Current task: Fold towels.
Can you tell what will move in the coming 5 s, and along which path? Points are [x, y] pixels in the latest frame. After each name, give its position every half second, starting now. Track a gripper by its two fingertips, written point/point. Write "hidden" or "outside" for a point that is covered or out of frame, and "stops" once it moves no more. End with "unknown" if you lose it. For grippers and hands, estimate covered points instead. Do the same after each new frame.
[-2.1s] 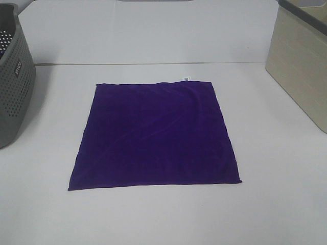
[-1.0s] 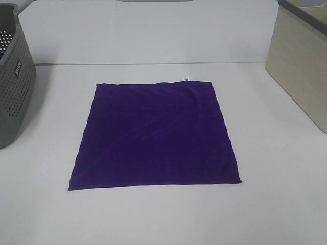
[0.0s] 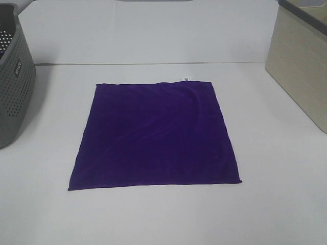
left gripper: outside outside outside outside outside [61, 155]/[24, 169] [61, 149]/[21, 163] [68, 152]/[31, 167] [73, 151]/[38, 167] [109, 154]/[75, 169] [123, 166]/[103, 172]
right gripper: outside outside outside outside [284, 111]/[287, 118] [272, 110]/[299, 125] [261, 106]/[294, 128] [249, 136]/[281, 160] [246, 137]/[276, 162] [208, 150]/[237, 165] [200, 164]/[216, 168]

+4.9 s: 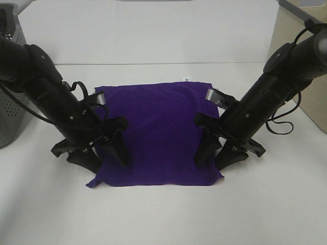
purple towel: [156, 135] [157, 133] [159, 113] [159, 103] [157, 98] [156, 96] [155, 98] [155, 98] [156, 98] [164, 98] [152, 96]
left gripper: [127, 163]/[100, 171] [114, 171]/[110, 174] [115, 136]/[110, 138] [119, 108]/[114, 110] [117, 93]/[113, 95] [119, 86]/[108, 88] [116, 90]/[92, 93] [107, 91]/[77, 101] [110, 93]/[86, 107] [125, 102]/[117, 107] [113, 95]/[109, 98]
right gripper: [196, 163]/[218, 167] [209, 164]/[213, 166] [209, 116]/[213, 118] [203, 88]/[206, 90] [197, 77]/[201, 79] [191, 72]/[202, 73] [191, 70]/[213, 71] [195, 68]/[222, 69] [196, 70]/[223, 72] stops

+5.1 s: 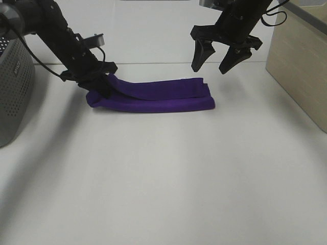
purple towel: [150, 95] [144, 89] [158, 91] [161, 92] stops
left gripper: [110, 93]/[106, 96] [120, 73]/[116, 76] [155, 75]/[151, 78] [188, 68]/[173, 73] [141, 38]/[117, 41] [94, 27]/[64, 26] outside outside outside outside outside
right gripper: [195, 69]/[222, 72] [198, 51]/[226, 53] [201, 35]/[230, 38] [198, 27]/[228, 31] [196, 17]/[225, 21] [226, 13]/[261, 13] outside outside outside outside outside

